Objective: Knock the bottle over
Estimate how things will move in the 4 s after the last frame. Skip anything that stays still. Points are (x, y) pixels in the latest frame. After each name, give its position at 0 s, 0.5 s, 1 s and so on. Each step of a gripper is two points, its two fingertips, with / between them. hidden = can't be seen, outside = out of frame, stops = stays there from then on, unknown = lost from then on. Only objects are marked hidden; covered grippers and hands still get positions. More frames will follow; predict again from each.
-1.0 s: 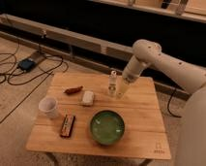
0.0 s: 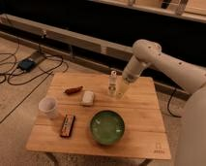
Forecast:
small white bottle: (112, 84) (112, 84) (112, 84) (112, 84) (112, 84) (112, 84) (112, 84) (113, 85) (125, 105)
robot's right gripper: (117, 99)/(121, 84) (117, 99)/(121, 84) (117, 99)/(121, 84) (122, 94)/(126, 80) (121, 88)/(126, 73) (115, 85)/(118, 70) (108, 87)/(110, 71) (109, 94)/(110, 78) (115, 101)/(116, 85)

